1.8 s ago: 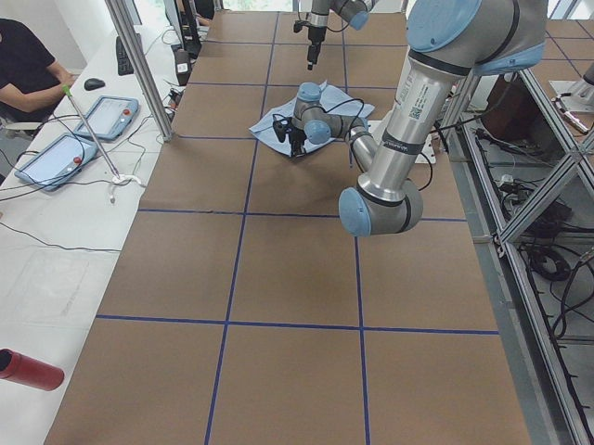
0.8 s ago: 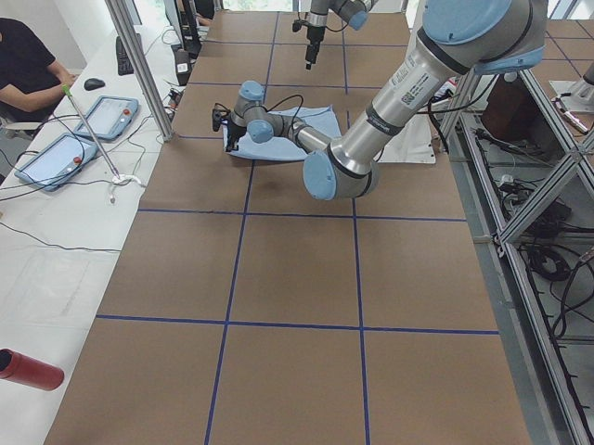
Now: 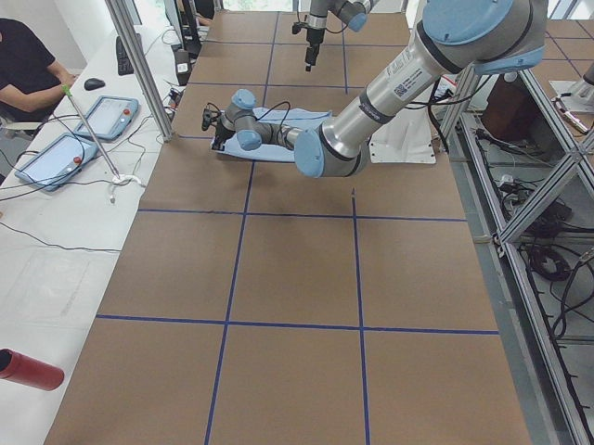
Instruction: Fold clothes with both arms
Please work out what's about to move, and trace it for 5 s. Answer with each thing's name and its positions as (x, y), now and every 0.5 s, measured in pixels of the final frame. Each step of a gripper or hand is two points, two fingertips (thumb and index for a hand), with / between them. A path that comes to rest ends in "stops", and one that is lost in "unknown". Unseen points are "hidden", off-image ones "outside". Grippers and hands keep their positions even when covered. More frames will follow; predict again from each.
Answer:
human hand on the left: (69, 84)/(72, 87) (65, 75)/(69, 76) (60, 65)/(65, 65) (60, 61)/(66, 62) (69, 70)/(75, 74) stops
robot's left gripper: (214, 149)/(214, 148) (209, 152)/(212, 140) (223, 153)/(227, 136) (231, 150)/(235, 133) (236, 152)/(240, 135) (237, 151)/(241, 134) (238, 151)/(242, 133) (239, 150)/(243, 133) (239, 150)/(243, 132) (242, 148)/(246, 130) (243, 146)/(247, 129)
robot's right gripper: (308, 72)/(313, 67) (307, 78)/(311, 72) (309, 90)/(311, 81) (315, 108)/(314, 95) (320, 116)/(317, 103) (322, 118)/(317, 104) (322, 118)/(318, 104) (323, 118)/(319, 104) (323, 117)/(318, 104) (317, 111)/(312, 97) (311, 101)/(307, 88)

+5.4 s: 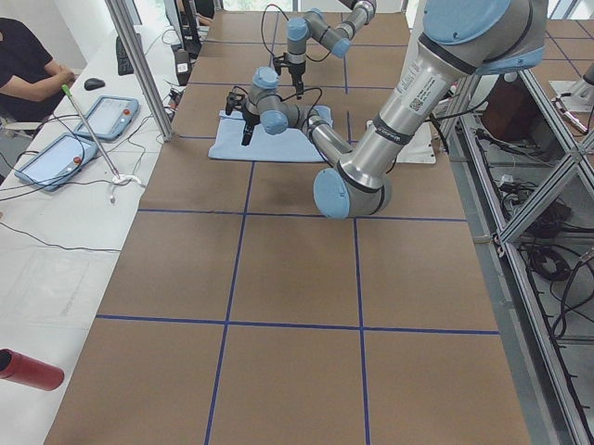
robot's left gripper: (244, 145)/(248, 127) (245, 140)/(249, 122) (246, 134)/(250, 116) stops
robot's right gripper: (300, 99)/(296, 87) (290, 111)/(286, 98) (290, 118)/(286, 105) (294, 120)/(290, 107) (295, 119)/(291, 105) (293, 117)/(289, 103) (292, 116)/(288, 103) (290, 114)/(287, 101) (286, 110)/(282, 96) (283, 105)/(280, 92) (276, 101)/(273, 87)

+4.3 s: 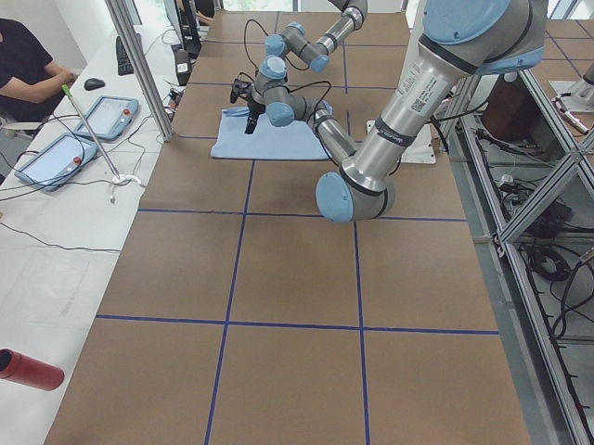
robot's left gripper: (247, 133)/(252, 115) (247, 133)/(252, 115) (247, 133)/(252, 115) (247, 134)/(252, 116) (268, 149)/(270, 129) (307, 152)/(300, 134) (335, 158)/(325, 142) (342, 160)/(331, 146) (337, 161)/(328, 147) (335, 160)/(328, 150) (333, 157)/(330, 153)
robot's right gripper: (284, 107)/(281, 93) (279, 102)/(276, 88) (269, 104)/(266, 91) (258, 107)/(255, 94) (269, 92)/(267, 81) (288, 80)/(288, 72) (294, 78)/(295, 70) stops

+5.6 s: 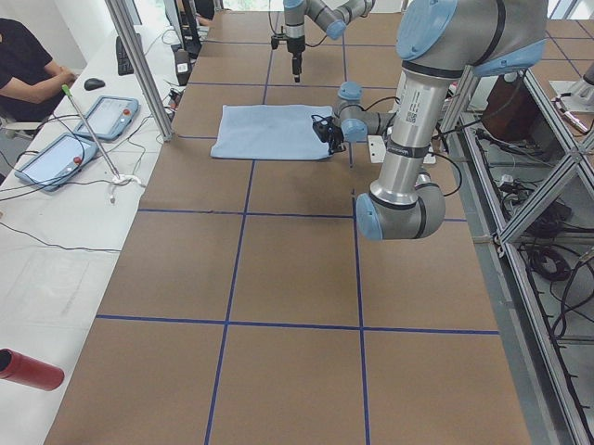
robot's left gripper: (330, 154)/(330, 154) (332, 150)/(332, 150) (334, 149)/(333, 149) (334, 149)/(334, 148) (334, 148)/(334, 148) (334, 148)/(334, 148) (334, 148)/(334, 148) (334, 148)/(334, 147) (334, 147)/(334, 147) (336, 144)/(336, 143) (359, 135)/(359, 134)
robot's right gripper: (298, 83)/(300, 75) (308, 97)/(314, 88) (318, 112)/(327, 103) (320, 118)/(331, 109) (324, 120)/(334, 110) (326, 121)/(336, 111) (327, 121)/(336, 112) (329, 121)/(334, 116) (329, 119)/(330, 118) (329, 115)/(330, 115) (347, 104)/(348, 104)

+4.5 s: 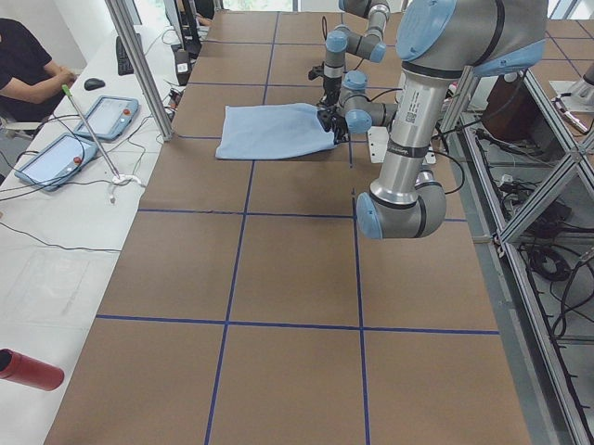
light blue shirt: (277, 131) (283, 133) (290, 136) (297, 138) (292, 138) (288, 138) stops
robot's left gripper: (336, 144)/(335, 144) (358, 135)/(358, 135) (367, 129)/(367, 128) (327, 132)/(326, 132) (301, 138)/(301, 137) (265, 146)/(263, 143) (243, 157)/(238, 142) (241, 159)/(239, 140) (243, 157)/(241, 137) stops
robot's right gripper: (329, 116)/(329, 115) (346, 105)/(347, 104) (350, 103)/(351, 102) (320, 102)/(321, 102) (296, 105)/(297, 105) (268, 113)/(271, 111) (248, 105)/(258, 98) (257, 102)/(268, 93) (280, 113)/(286, 101) (275, 115)/(278, 102) (268, 115)/(270, 101)

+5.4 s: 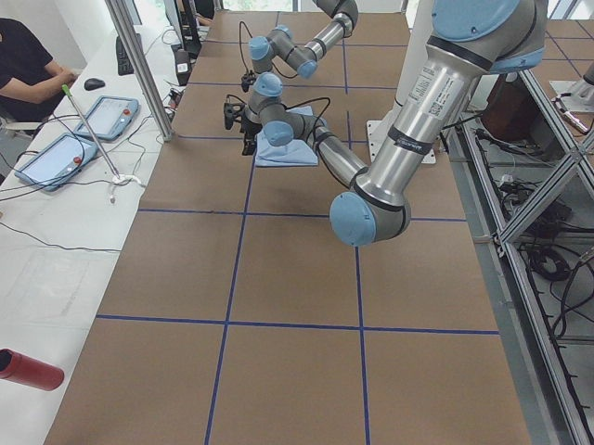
robot's left gripper: (244, 155)/(242, 134) (242, 152)/(240, 132) (242, 151)/(240, 130) (242, 151)/(240, 131) (242, 152)/(240, 131) (245, 155)/(243, 135) (258, 157)/(257, 139) (255, 159)/(255, 149) (254, 159)/(254, 152) (257, 159)/(257, 151) (259, 158)/(260, 152)
robot's right gripper: (272, 117)/(274, 104) (276, 118)/(278, 105) (275, 120)/(277, 107) (271, 120)/(272, 106) (261, 112)/(261, 98) (251, 105)/(252, 91) (243, 90)/(246, 78) (242, 77)/(246, 67) stops

